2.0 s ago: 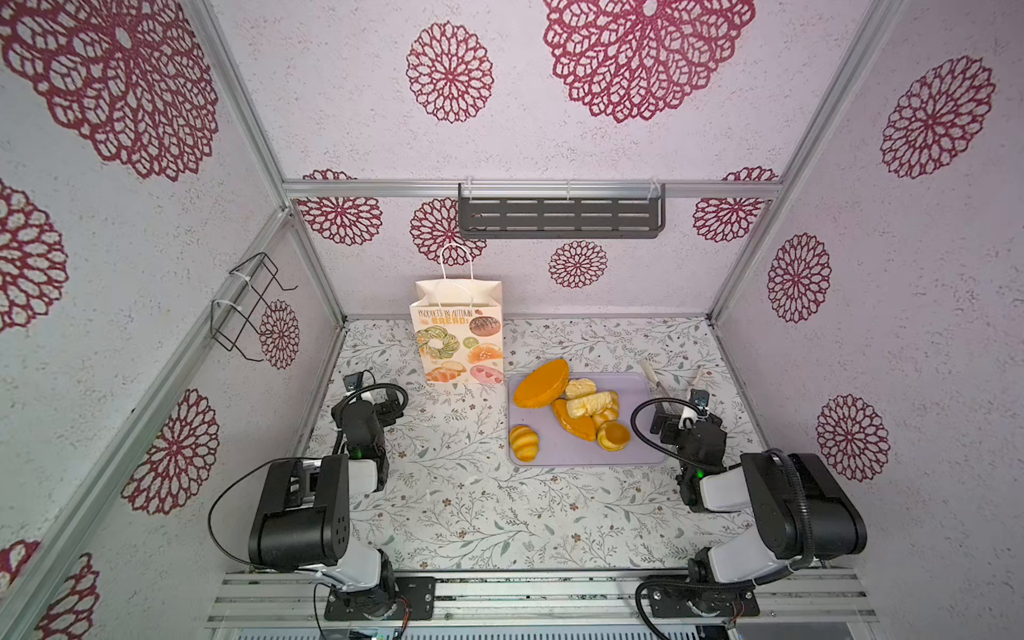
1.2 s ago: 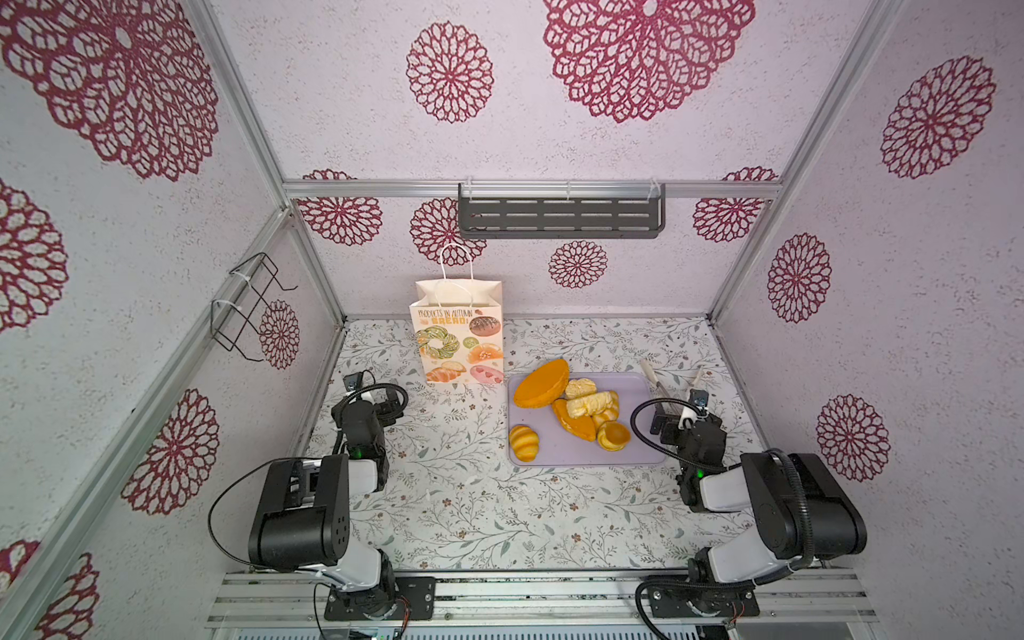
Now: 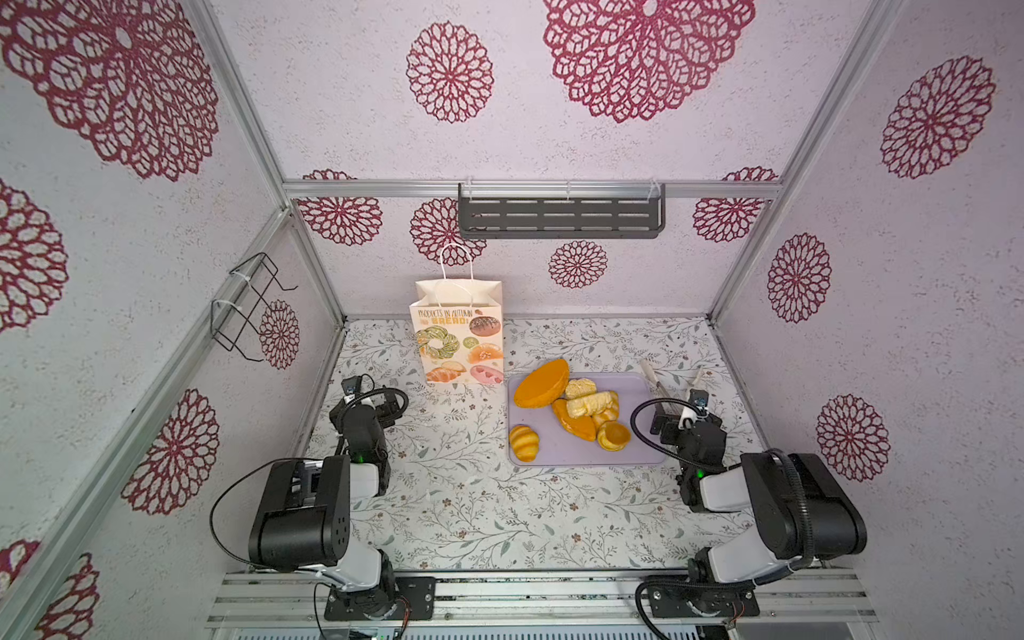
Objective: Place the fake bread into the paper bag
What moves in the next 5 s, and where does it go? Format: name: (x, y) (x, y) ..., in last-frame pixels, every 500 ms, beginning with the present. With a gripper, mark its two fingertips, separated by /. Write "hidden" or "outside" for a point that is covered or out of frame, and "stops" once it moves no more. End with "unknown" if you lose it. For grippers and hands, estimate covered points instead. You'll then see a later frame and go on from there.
robot's left gripper: (346, 402)/(385, 388) (338, 412)/(379, 394) (312, 406)/(351, 378) (302, 385)/(342, 353) (323, 374)/(362, 344) (339, 339)/(375, 311) (369, 311)/(402, 288) (389, 308)/(423, 288) (405, 307)/(438, 290) (407, 302)/(432, 289) (406, 300)/(425, 292)
robot's right gripper: (659, 402)/(699, 406) (665, 396)/(706, 402) (666, 380)/(706, 390) (663, 380)/(702, 392) (661, 372)/(700, 385) (648, 371)/(686, 383) (642, 379)/(680, 391) stops

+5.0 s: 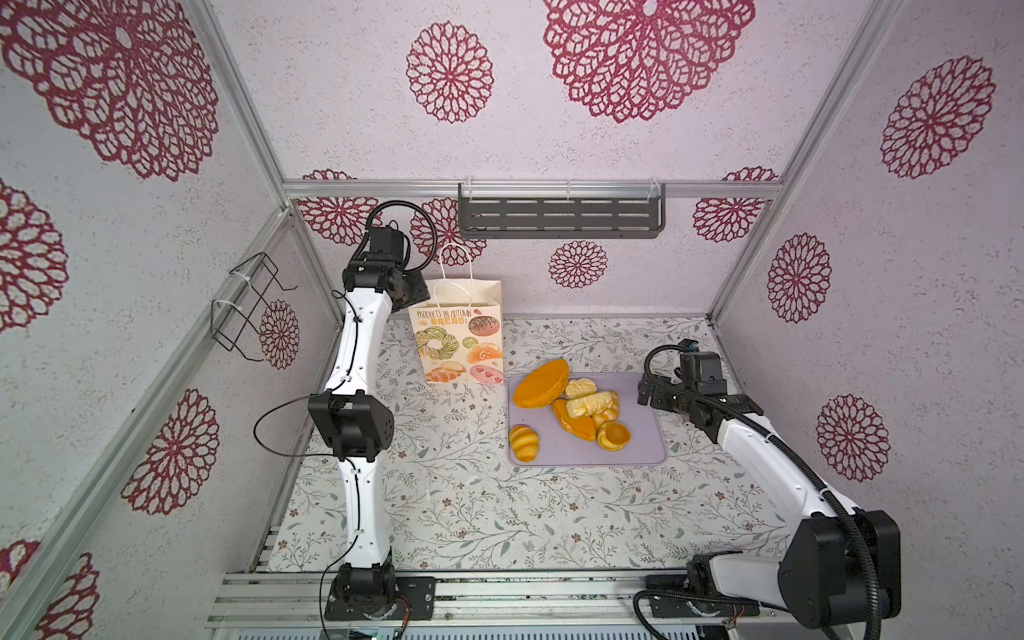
printed paper bag: (458, 330) (458, 331) (459, 330) (459, 330) (460, 330) (462, 330) (454, 348) (451, 362) (454, 371) (453, 377) (453, 379)
robot's left gripper: (406, 300)/(425, 292) (405, 300)/(418, 295) (406, 302)/(430, 291) (410, 302)/(432, 294) (414, 302)/(420, 300) (418, 306)/(419, 306) (405, 318)/(406, 318) (408, 338)/(409, 338) (411, 350)/(411, 350) (410, 357)/(411, 357) (403, 358)/(410, 356)
robot's right gripper: (639, 383)/(678, 391) (639, 383)/(678, 391) (638, 384)/(676, 392) (638, 386)/(676, 394) (637, 386)/(675, 394) (635, 386)/(673, 394) (634, 389)/(672, 397) (641, 388)/(679, 397) (656, 382)/(697, 391) (659, 380)/(701, 386) (659, 379)/(702, 376)

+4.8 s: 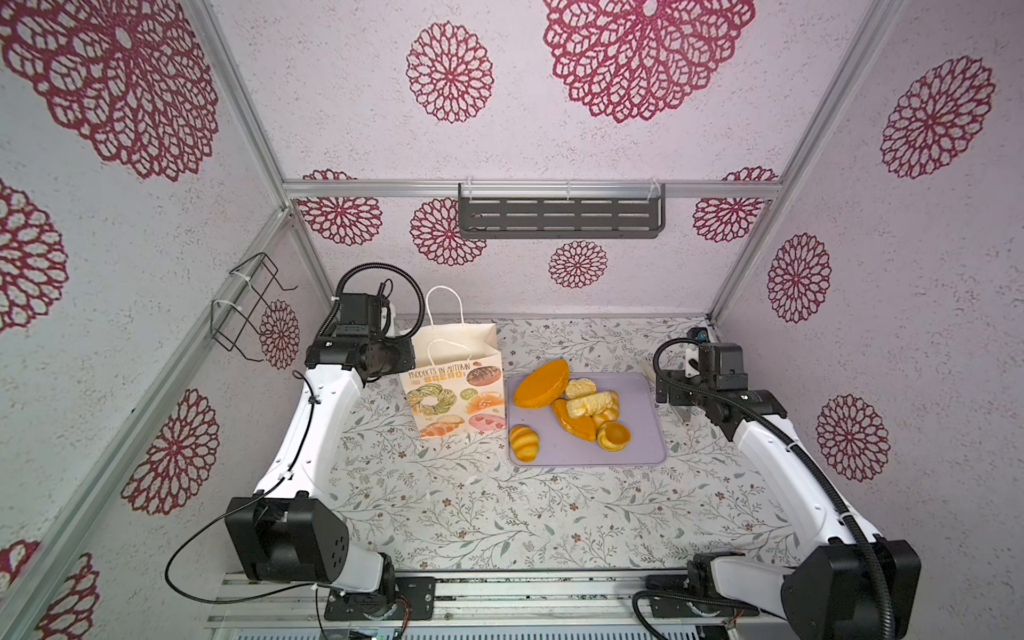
white-tipped tongs: (677, 389) (677, 389) (677, 389) (677, 389) (677, 389) (677, 389) (678, 389) (680, 384) (683, 378) (668, 374) (659, 378)
robot's right gripper: (658, 378)/(702, 378) (668, 386)/(710, 385) (667, 392)/(705, 391) (662, 393)/(699, 392) (660, 393)/(696, 393) (661, 395)/(695, 395) (665, 396)/(692, 396) (668, 393)/(688, 395) (674, 379)/(696, 384) (654, 383)/(677, 387) (643, 392)/(665, 396)

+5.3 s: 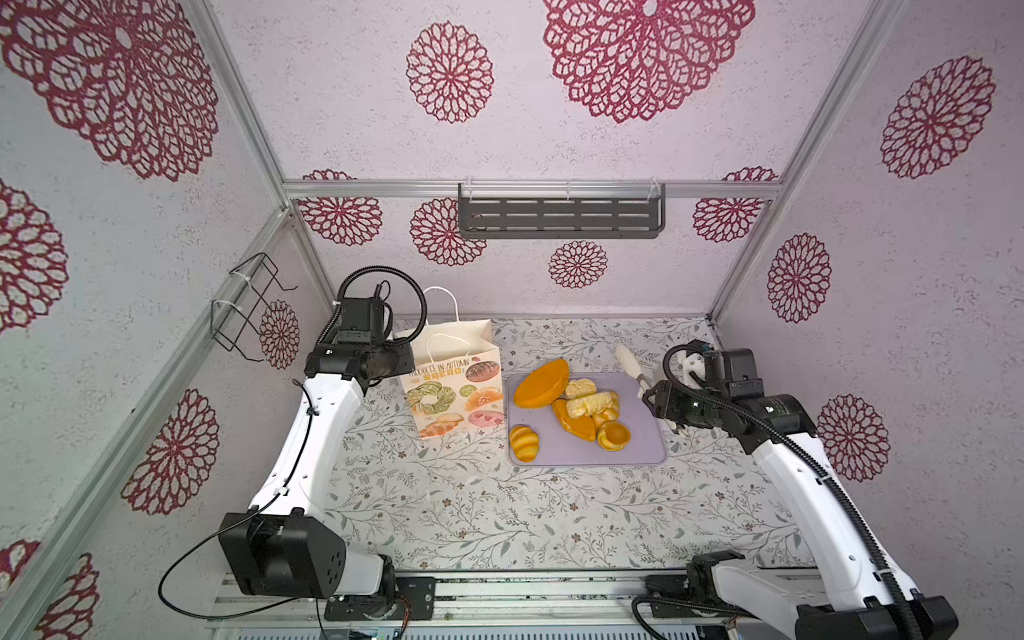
white-tipped tongs: (658, 382) (659, 389) (659, 394) (659, 397) (647, 407) (622, 418) (608, 419) (603, 417) (600, 418) stops
robot's left gripper: (395, 360)/(412, 356) (389, 335)/(414, 328) (406, 351)/(424, 347) (410, 352)/(411, 352) stops
robot's right gripper: (642, 397)/(663, 403) (645, 406)/(666, 412) (646, 409)/(668, 415) (648, 412)/(670, 418) (637, 427)/(656, 437) (613, 429)/(630, 439) (603, 432)/(619, 443) (597, 425)/(610, 436) (595, 424)/(608, 435) (597, 432)/(603, 437) (599, 431)/(605, 436)

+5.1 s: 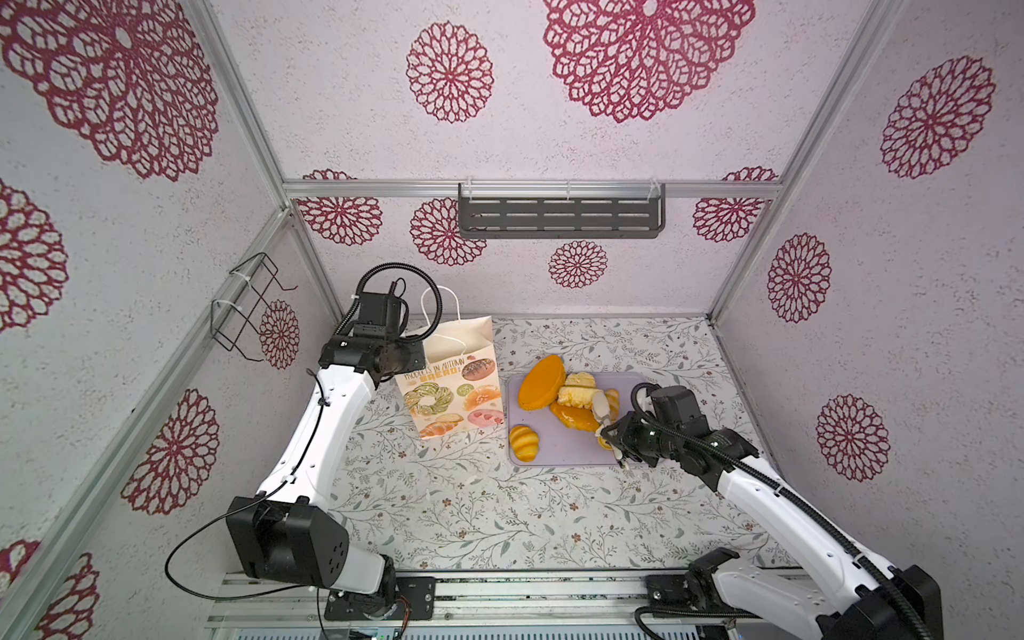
white-tipped tongs: (603, 426) (611, 433) (619, 440) (626, 451) (621, 448) (618, 450) (618, 453) (622, 444) (626, 430) (623, 410) (611, 390)
round yellow tart bread: (613, 435) (616, 439) (616, 440) (611, 435) (611, 436) (610, 435) (608, 432) (612, 421) (614, 403) (608, 381) (592, 361)
robot's right gripper: (600, 432)/(606, 437) (604, 440)/(614, 447) (622, 446)/(638, 456) (622, 464)/(641, 475) (612, 455)/(630, 466) (614, 460)/(629, 469) (612, 463)/(621, 469) (620, 455)/(627, 459) (625, 444)/(631, 448) (622, 418)/(628, 422) (608, 403)/(613, 406)

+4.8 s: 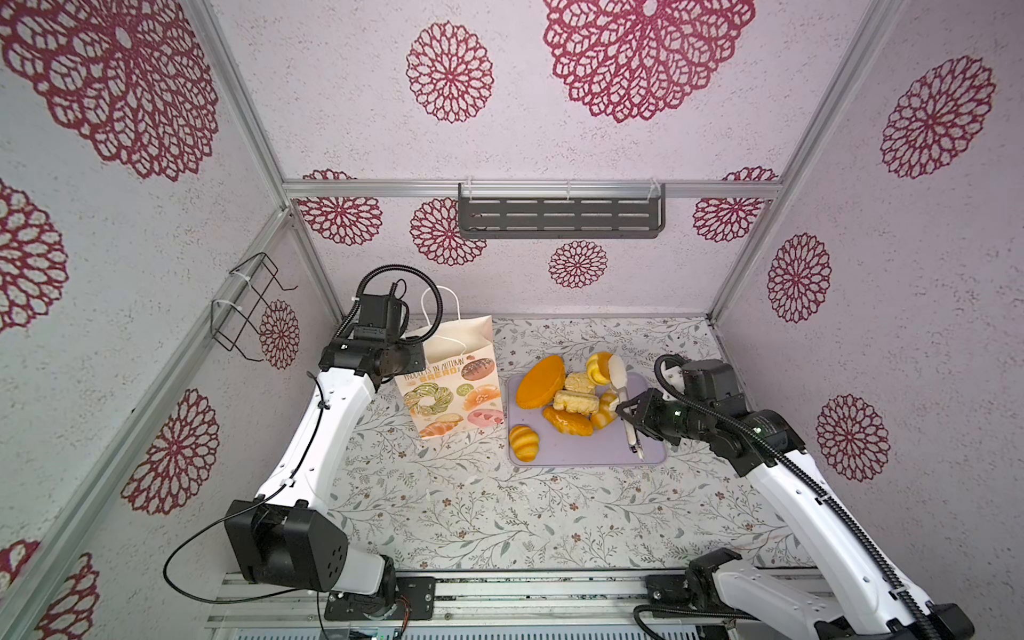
white-tipped tongs: (619, 398) (592, 376) (558, 354) (522, 352) (495, 355) (480, 368) stops
round yellow tart bread: (602, 370) (572, 348) (534, 325) (495, 323) (466, 326) (452, 341) (448, 341) (451, 343) (458, 342) (462, 344) hidden
robot's right gripper: (616, 410)/(621, 413) (589, 390)/(595, 393) (555, 368)/(561, 370) (522, 366)/(528, 367) (499, 371)/(506, 371) (484, 385)/(491, 384) (477, 386)/(484, 386) (477, 390)/(484, 390) (481, 382)/(487, 383) stops

